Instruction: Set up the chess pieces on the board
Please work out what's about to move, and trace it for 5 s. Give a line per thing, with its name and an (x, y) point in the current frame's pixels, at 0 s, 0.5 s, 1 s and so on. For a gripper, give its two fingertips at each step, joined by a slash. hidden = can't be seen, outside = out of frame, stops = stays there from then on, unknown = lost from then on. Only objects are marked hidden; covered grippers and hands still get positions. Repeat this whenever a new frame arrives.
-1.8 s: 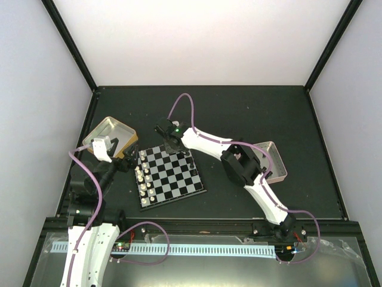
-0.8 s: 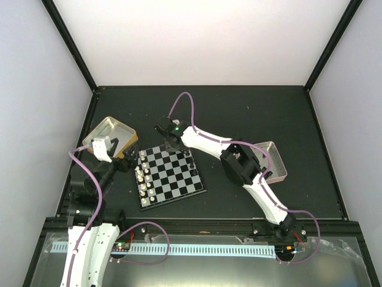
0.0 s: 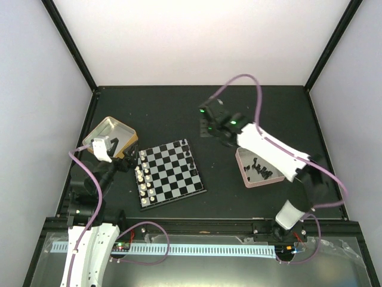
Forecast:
black pawn: (248, 167) (248, 167) (248, 167) (248, 167) hidden hidden hidden hidden hidden hidden (178, 151)
right gripper: (203, 136)/(205, 130) (219, 147)/(221, 143) (234, 159)/(237, 155) (246, 165)/(250, 163) (227, 158)/(230, 155) (186, 153)/(188, 150) (176, 152)/(179, 149) (177, 153)/(179, 150) (177, 153)/(180, 149) (176, 152)/(180, 148) (183, 147)/(186, 143)

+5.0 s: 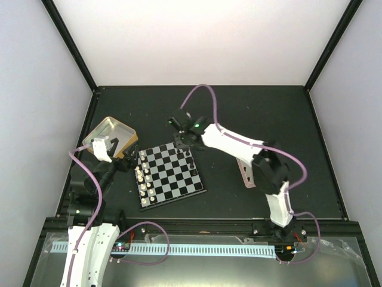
black pawn: hidden (255, 160) hidden hidden hidden hidden hidden hidden hidden hidden (180, 156)
right gripper: (178, 147)/(182, 142) (240, 151)/(243, 147) (251, 164)/(255, 159) (252, 164)/(255, 161) (250, 159)/(253, 157) (210, 156)/(211, 153) (183, 159)/(185, 156) (179, 160)/(181, 157) (178, 159)/(181, 155) (179, 156)/(182, 152) (180, 153)/(184, 149)

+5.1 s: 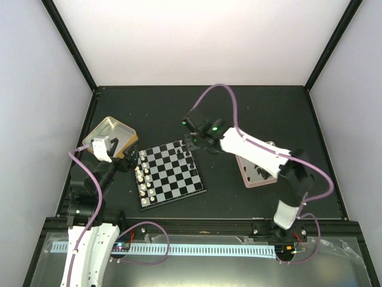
black pawn: hidden hidden hidden hidden (254, 164) (254, 164) (254, 165) (254, 165) hidden hidden (209, 153)
left gripper: (137, 144)/(137, 160) (137, 144)/(137, 160) (137, 144)/(137, 160) (137, 144)/(137, 160) (137, 144)/(137, 160) (139, 143)/(139, 159) (142, 141)/(142, 157) (143, 142)/(143, 157) (144, 142)/(144, 157) (149, 142)/(148, 156) (174, 152)/(171, 164)
right gripper: (188, 149)/(192, 145) (223, 157)/(227, 154) (251, 164)/(256, 161) (251, 163)/(256, 160) (250, 160)/(255, 158) (249, 158)/(254, 157) (248, 158)/(252, 157) (250, 162)/(255, 161) (250, 163)/(253, 161) (244, 155)/(245, 152) (221, 154)/(222, 150)

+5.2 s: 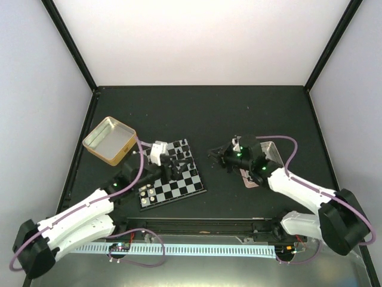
black pawn: (209, 153) (190, 158) (187, 158) hidden hidden hidden hidden hidden hidden hidden hidden
left gripper: (188, 159)/(185, 169) (191, 160)/(190, 167) (187, 157)/(188, 161) (183, 168)/(183, 171) (178, 178)/(178, 181) (182, 178)/(181, 181) (183, 177)/(181, 180) (183, 174)/(182, 178) (184, 166)/(183, 169) (183, 161)/(182, 165) (183, 160)/(181, 164)
right gripper: (208, 155)/(209, 151) (189, 160)/(189, 157) (187, 158)/(187, 154) (201, 158)/(200, 152) (214, 159)/(214, 150) (215, 161)/(215, 151) (215, 163)/(216, 153) (217, 163)/(217, 154) stops

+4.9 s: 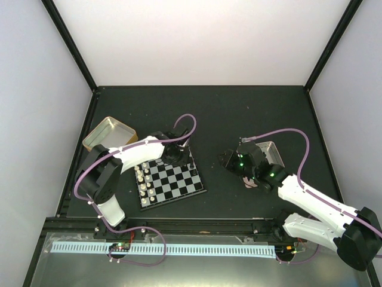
black pawn: hidden hidden hidden (259, 170) (259, 170) (259, 170) (259, 170) hidden hidden hidden (195, 151)
left gripper: (183, 160)/(181, 164) (182, 158)/(181, 164) (168, 145)/(167, 157) (155, 138)/(153, 155) (156, 138)/(154, 155) (158, 138)/(156, 155) (160, 139)/(159, 155) (165, 141)/(162, 156) (171, 144)/(167, 157) (181, 146)/(178, 155) (190, 146)/(188, 152)
right gripper: (219, 163)/(219, 155) (222, 163)/(222, 155) (244, 160)/(246, 152) (257, 159)/(260, 154) (257, 159)/(262, 157) (257, 158)/(261, 156) (257, 157)/(260, 155) (256, 156)/(259, 154) (255, 155)/(257, 153) (229, 154)/(230, 151) (202, 153)/(202, 150)

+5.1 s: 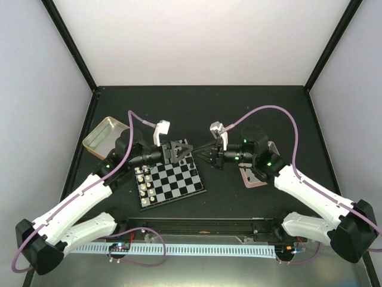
black pawn: (195, 151) (195, 150) (191, 153) (184, 157) hidden hidden hidden hidden (184, 168) stops
left gripper: (193, 146)/(191, 151) (194, 148)/(193, 151) (191, 151)/(190, 153) (183, 161)/(183, 164) (184, 167)/(183, 171) (186, 166)/(185, 171) (186, 164)/(185, 170) (184, 158)/(183, 167) (182, 152)/(180, 163) stops
right gripper: (195, 152)/(195, 149) (195, 153)/(195, 149) (197, 158)/(199, 152) (208, 163)/(210, 155) (219, 161)/(216, 152) (220, 161)/(217, 151) (224, 162)/(222, 154) (237, 166)/(239, 161) (251, 170)/(256, 169) stops

